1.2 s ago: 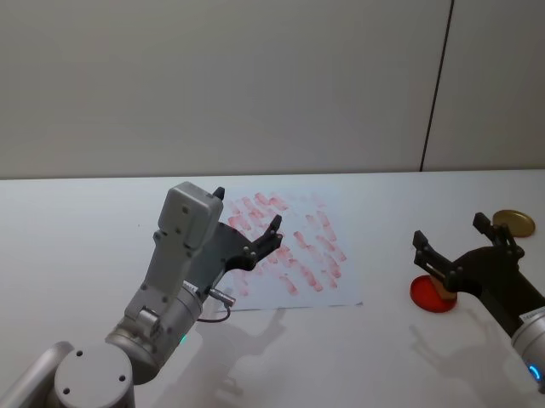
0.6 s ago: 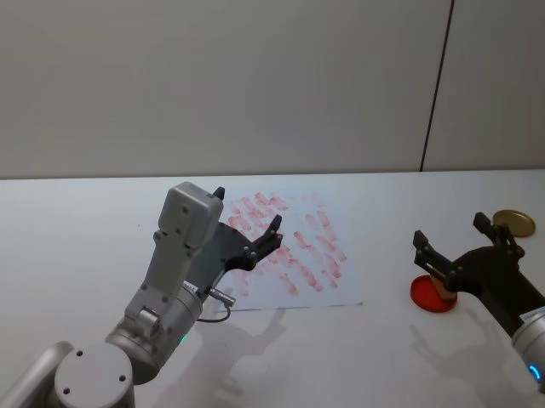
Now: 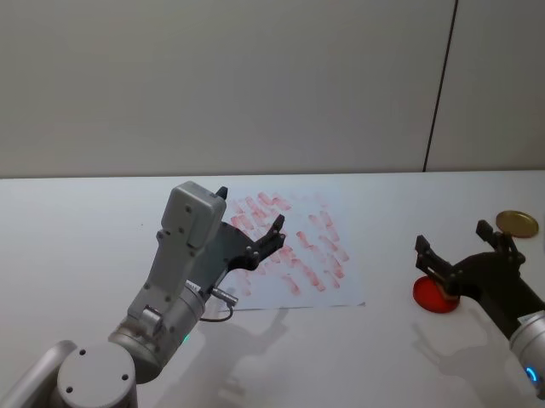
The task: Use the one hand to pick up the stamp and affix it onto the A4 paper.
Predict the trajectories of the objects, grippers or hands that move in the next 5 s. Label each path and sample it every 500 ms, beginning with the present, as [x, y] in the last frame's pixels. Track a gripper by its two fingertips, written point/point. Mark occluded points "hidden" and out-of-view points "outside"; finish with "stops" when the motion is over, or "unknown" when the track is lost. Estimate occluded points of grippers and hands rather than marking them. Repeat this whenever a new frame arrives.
wooden stamp: [448, 281] [448, 281] [448, 281] [448, 281] [449, 281] [448, 282] [447, 282] [445, 273] [435, 249] [396, 235] [342, 256]
robot's right gripper: [417, 244]/[474, 228] [425, 258]/[483, 251] [434, 269]/[490, 264] [421, 275]/[474, 270] [426, 275]/[460, 272] [441, 276]/[453, 275] [442, 280]/[453, 278] [439, 279]/[451, 278] [428, 239]/[440, 237] [387, 230]/[399, 228] [331, 254]/[342, 251]

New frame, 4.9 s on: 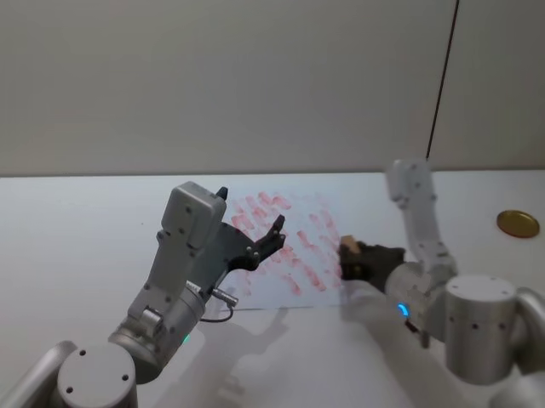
wooden stamp: [351, 254] [315, 262] [305, 262] [302, 264] [302, 260] [313, 239] [346, 199] [406, 209] [436, 249] [437, 265] [432, 274]
white paper with red marks: [285, 246] [285, 245] [281, 244] [278, 246] [278, 242] stops
robot's right gripper: [341, 250]/[352, 248] [304, 260]/[315, 257] [298, 263]/[308, 260] [296, 269]/[306, 266] [296, 268]/[307, 265] [302, 238]/[313, 234] [333, 190]/[345, 187] [398, 206]/[411, 204] [431, 252]/[444, 251] [427, 264]/[439, 263] [413, 269]/[439, 267]

